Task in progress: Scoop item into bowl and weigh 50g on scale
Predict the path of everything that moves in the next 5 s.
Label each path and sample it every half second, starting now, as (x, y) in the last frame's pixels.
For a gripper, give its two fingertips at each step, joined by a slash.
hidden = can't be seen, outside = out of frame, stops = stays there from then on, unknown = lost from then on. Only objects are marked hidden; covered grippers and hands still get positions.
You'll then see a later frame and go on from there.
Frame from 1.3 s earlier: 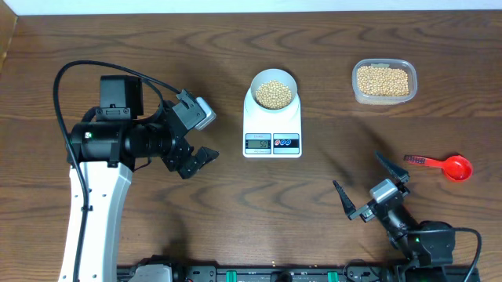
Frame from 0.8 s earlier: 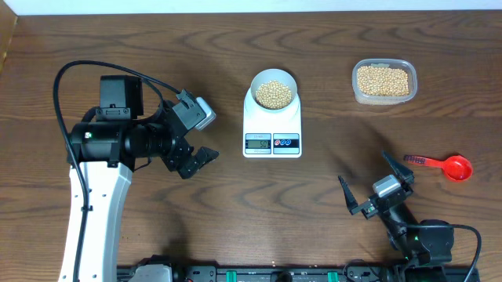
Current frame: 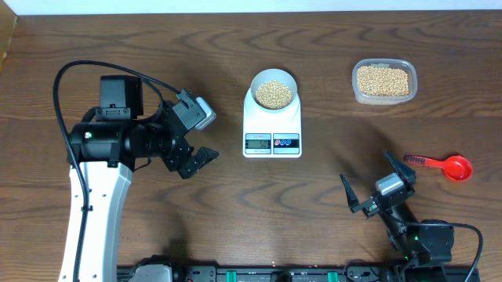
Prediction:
robot's left gripper: (193, 120)/(215, 154) (193, 120)/(215, 154) (191, 122)/(214, 156) (168, 125)/(194, 158) (182, 151)/(215, 185) (167, 161)/(208, 176) (142, 159)/(185, 161) (137, 161)/(178, 157) stops

